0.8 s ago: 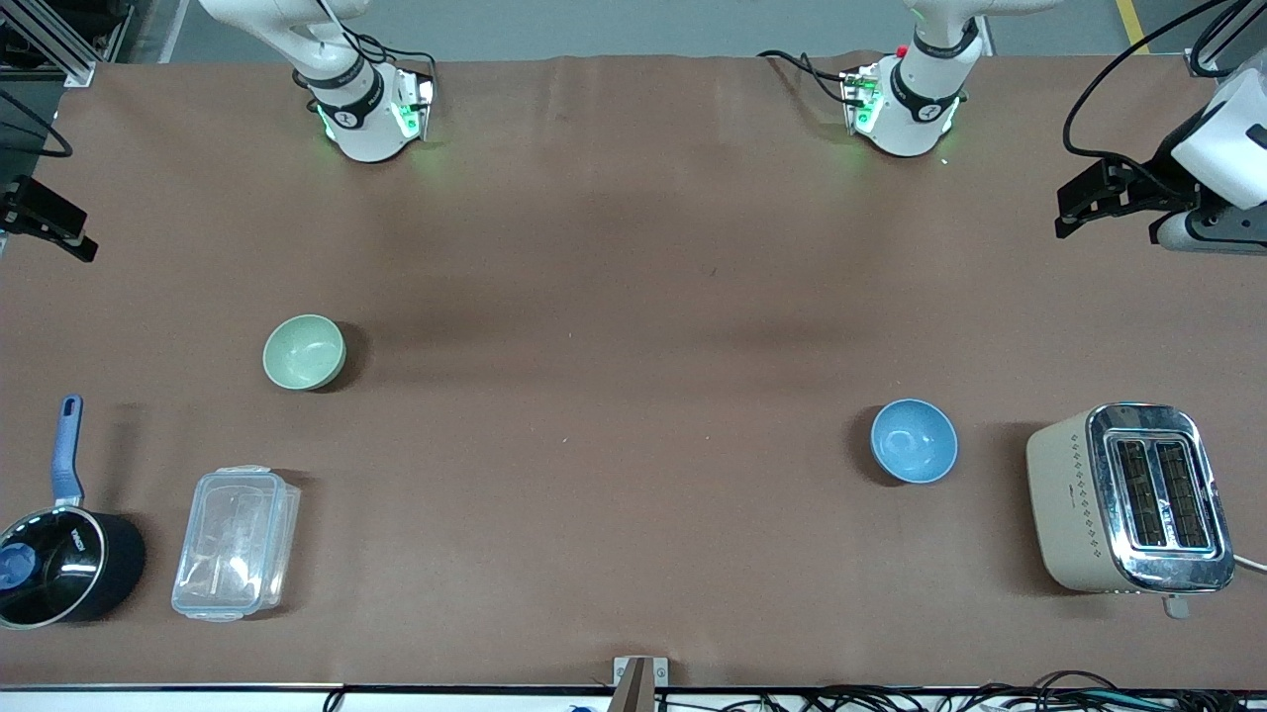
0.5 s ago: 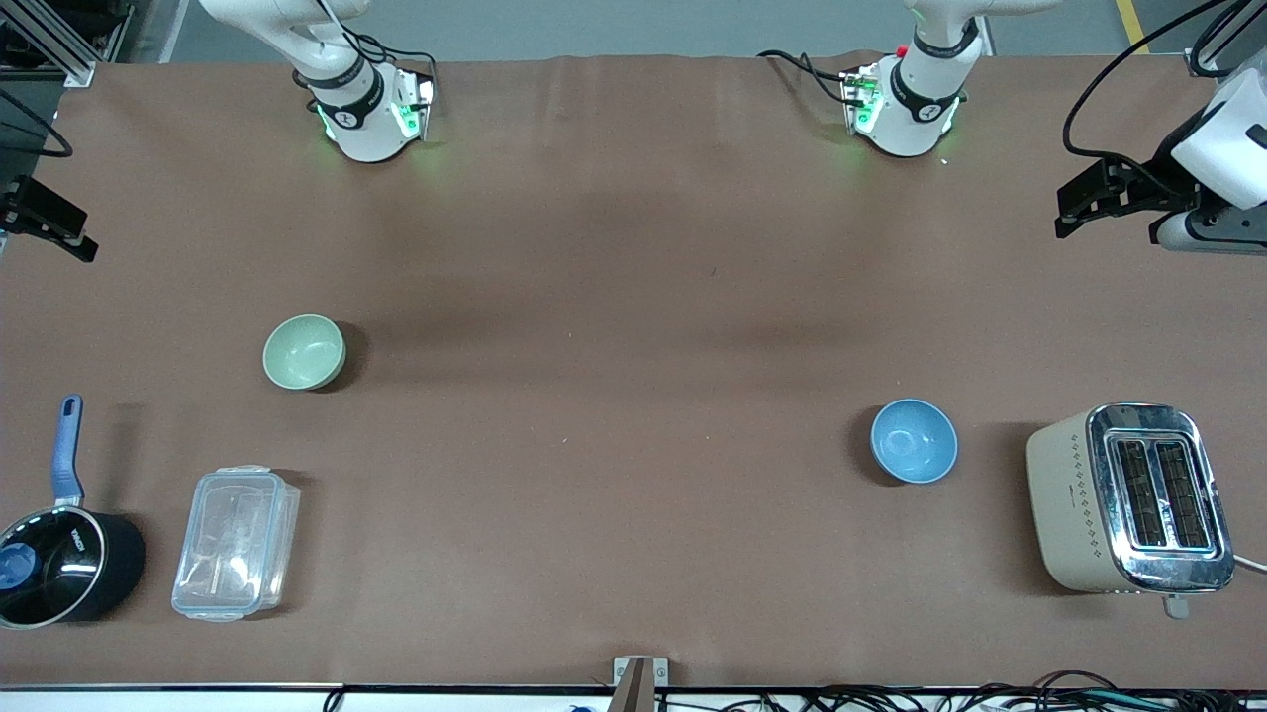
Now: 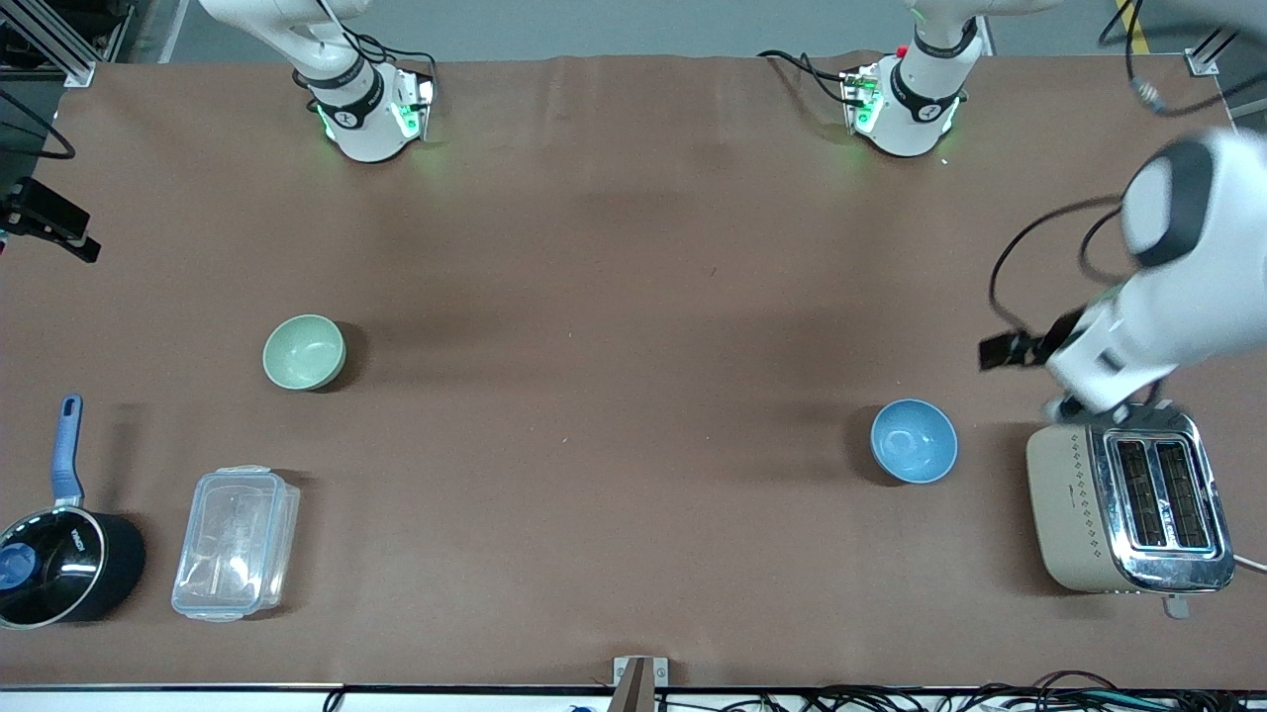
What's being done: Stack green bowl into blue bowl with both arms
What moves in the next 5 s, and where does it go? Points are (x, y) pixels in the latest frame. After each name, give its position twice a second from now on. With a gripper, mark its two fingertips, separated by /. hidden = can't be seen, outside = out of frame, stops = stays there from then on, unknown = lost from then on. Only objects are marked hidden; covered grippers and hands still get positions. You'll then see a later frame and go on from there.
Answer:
green bowl: (303, 352) (303, 352) (303, 352) (303, 352) (303, 352) (308, 356) (308, 352) (414, 349) (520, 350) (602, 361) (627, 373)
blue bowl: (913, 439) (913, 439) (913, 439) (907, 443) (813, 438) (679, 390) (633, 374) stops
robot's left gripper: (986, 362)/(1056, 367) (933, 448)/(990, 451) (931, 445)/(970, 448) (942, 449)/(945, 449) (859, 453)/(862, 453) (713, 394)/(716, 394) (667, 378)/(670, 378) (646, 390)/(675, 392) (767, 400)/(837, 398) (907, 336)/(993, 342) (987, 302)/(1075, 306)
robot's right gripper: (3, 253)/(93, 255) (87, 297)/(161, 299) (179, 344)/(237, 347) (226, 354)/(278, 356) (249, 354)/(290, 356) (275, 359)/(279, 359) (265, 351)/(267, 351) (360, 349)/(363, 350) (494, 331)/(497, 332) (568, 350)/(570, 351) (590, 358)/(592, 359)

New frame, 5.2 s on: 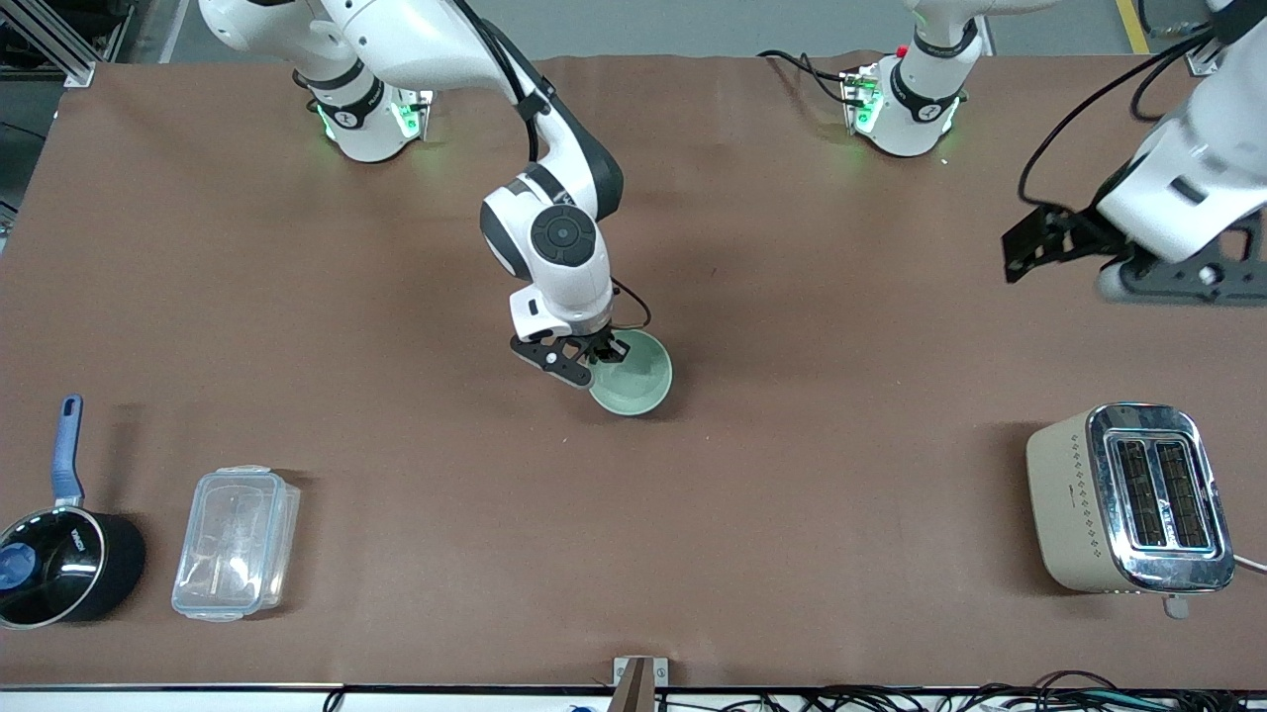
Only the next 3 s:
robot's left gripper: (1011, 275)/(1099, 279) (1044, 249)/(1131, 252) (1045, 244)/(1130, 247) stops
robot's right gripper: (593, 356)/(595, 358) (595, 354)/(598, 356) (598, 353)/(600, 354) (599, 348)/(608, 352) (553, 363)/(598, 385) (378, 371)/(439, 392) (155, 323)/(228, 337)

